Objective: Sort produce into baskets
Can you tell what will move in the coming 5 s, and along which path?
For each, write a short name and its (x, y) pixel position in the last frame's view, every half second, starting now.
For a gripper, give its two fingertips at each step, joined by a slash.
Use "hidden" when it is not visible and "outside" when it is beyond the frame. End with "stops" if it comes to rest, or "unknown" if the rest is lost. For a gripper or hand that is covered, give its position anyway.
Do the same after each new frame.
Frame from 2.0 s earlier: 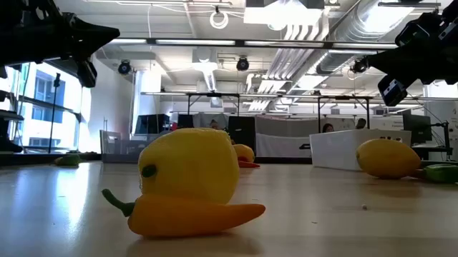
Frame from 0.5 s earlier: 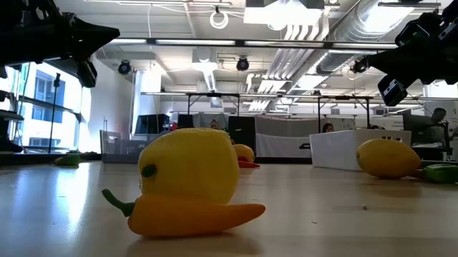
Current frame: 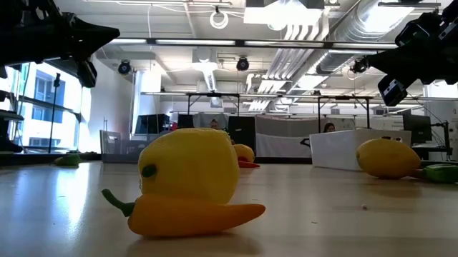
yellow lemon: (388, 158) (388, 158) (388, 158) (388, 158) (388, 158) (388, 158) (383, 147) (366, 103) (351, 109) (347, 114) hidden
robot's right gripper: (368, 62)/(368, 62) (368, 62)/(368, 62) (368, 62)/(368, 62) outside (385, 20)/(373, 58) (388, 134)/(382, 139) (399, 169)/(387, 171) (359, 101)/(357, 111) (342, 113)/(354, 113) (338, 116)/(350, 119) (330, 114)/(352, 120)

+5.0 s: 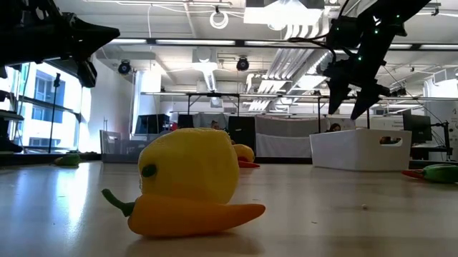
yellow lemon: hidden hidden hidden hidden hidden hidden (457, 171) (456, 169) (423, 114) (372, 84) (361, 97)
robot's right gripper: (330, 114)/(352, 120) (283, 16)/(295, 52) outside outside outside outside outside outside (394, 88)/(386, 84) (364, 96)/(378, 94) (350, 109)/(367, 109)

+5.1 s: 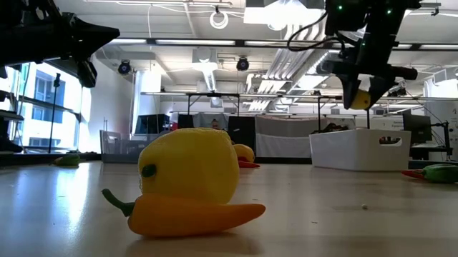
yellow lemon: (241, 154) (241, 154) (241, 154) (241, 154) (242, 154) (255, 145) (303, 100) (360, 97) (379, 120) (387, 142) hidden
robot's right gripper: (347, 109)/(365, 110) (337, 106)/(371, 110) (260, 79)/(285, 102) (227, 121)/(254, 129) (222, 150)/(248, 150) (242, 157)/(257, 155) (279, 97)/(290, 93) (355, 93)/(373, 92) (358, 115)/(376, 115) (346, 115)/(376, 115) (304, 78)/(333, 102)

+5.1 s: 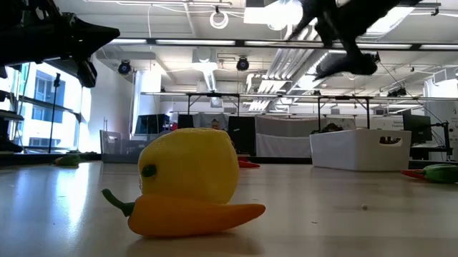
yellow lemon with green stem: (189, 169) (189, 169) (189, 169) (217, 147) (264, 109) (307, 83) (335, 100) (358, 114) hidden hidden hidden
orange chili pepper: (185, 216) (185, 216) (185, 216) (174, 218) (155, 222) (141, 225) (145, 223) (149, 221) stops
robot's right gripper: (286, 43)/(311, 79) (256, 8)/(326, 63) (153, 117)/(270, 155) (175, 168)/(289, 193) (215, 113)/(250, 120) (304, 100)/(320, 98) (345, 110)/(359, 112) (348, 114)/(365, 116) (337, 119)/(365, 122) (286, 83)/(311, 107) outside/(274, 43)

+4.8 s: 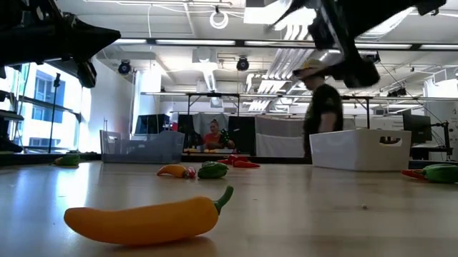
yellow lemon: hidden hidden hidden hidden hidden hidden hidden hidden (50, 32) (259, 77) (331, 93)
robot's left gripper: (121, 36)/(121, 36) (121, 19)/(121, 19) outside outside outside outside outside outside (62, 58)/(72, 45) (267, 86)/(274, 75) (341, 93)/(348, 83)
robot's right gripper: (265, 30)/(288, 78) outside/(270, 35) (290, 9)/(305, 49) (321, 35)/(336, 67) (322, 45)/(335, 72) (318, 62)/(333, 85) (317, 74)/(333, 95) (319, 72)/(334, 93) (318, 40)/(333, 65) outside outside/(313, 3)

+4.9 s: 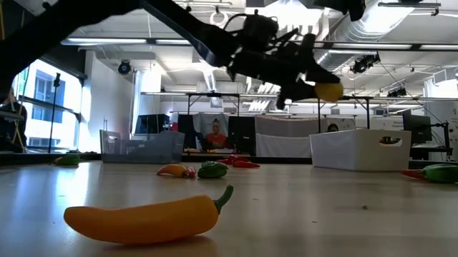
yellow lemon: (329, 90) (340, 103) (346, 111) hidden hidden hidden hidden hidden hidden hidden hidden
green pepper: (442, 173) (442, 173) (442, 173) (442, 173) (442, 173) (442, 173) (442, 173) (442, 173) (409, 126) hidden hidden
robot's left gripper: (332, 92)/(339, 82) (347, 115)/(359, 105) (346, 113)/(362, 100) (318, 97)/(330, 79) (249, 58)/(257, 33) (228, 37)/(237, 6) (235, 18)/outside (236, 5)/outside (232, 14)/outside stops
robot's right gripper: outside/(313, 2) outside/(313, 5) outside/(312, 8) outside/(315, 3) outside/(323, 19) (394, 97)/(410, 121) (443, 160)/(438, 159) (447, 183)/(441, 178) (418, 143)/(416, 143) outside outside

